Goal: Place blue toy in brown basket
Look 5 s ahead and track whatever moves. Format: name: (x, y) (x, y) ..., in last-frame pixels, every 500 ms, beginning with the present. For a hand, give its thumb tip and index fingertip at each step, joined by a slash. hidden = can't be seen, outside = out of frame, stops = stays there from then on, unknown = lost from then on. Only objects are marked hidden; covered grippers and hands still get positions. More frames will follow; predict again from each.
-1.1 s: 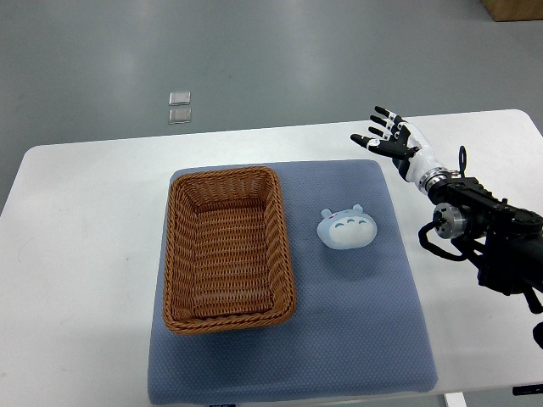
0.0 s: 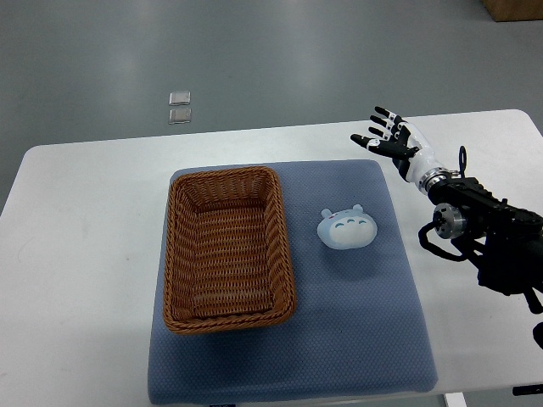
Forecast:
light blue plush toy: (347, 230) (347, 230) (347, 230) (347, 230) (347, 230) (347, 230) (354, 220) (362, 209) (301, 167) (221, 193) (209, 225)
white and black robot hand: (352, 137)/(376, 109) (351, 137)/(374, 108) (336, 141)/(352, 103) (312, 148)/(313, 92) (313, 229)/(278, 175) (337, 251)/(295, 202) (348, 239)/(318, 198) (358, 225)/(341, 192) (300, 182)/(280, 150) (224, 207)/(196, 177) (227, 213)/(179, 177)

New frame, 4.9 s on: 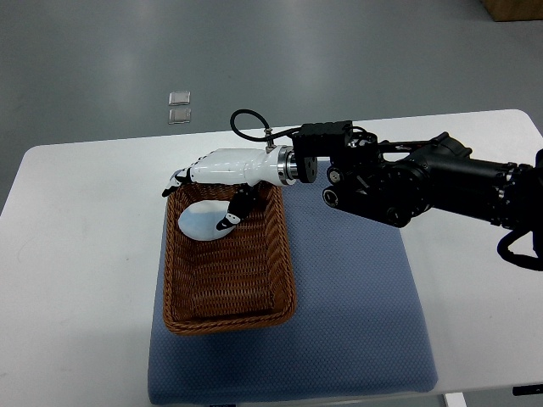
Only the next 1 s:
light blue plush toy: (208, 220) (217, 254) (216, 256)
white and black robot hand: (218, 227)/(164, 194) (277, 136)/(260, 82) (349, 136)/(364, 96)

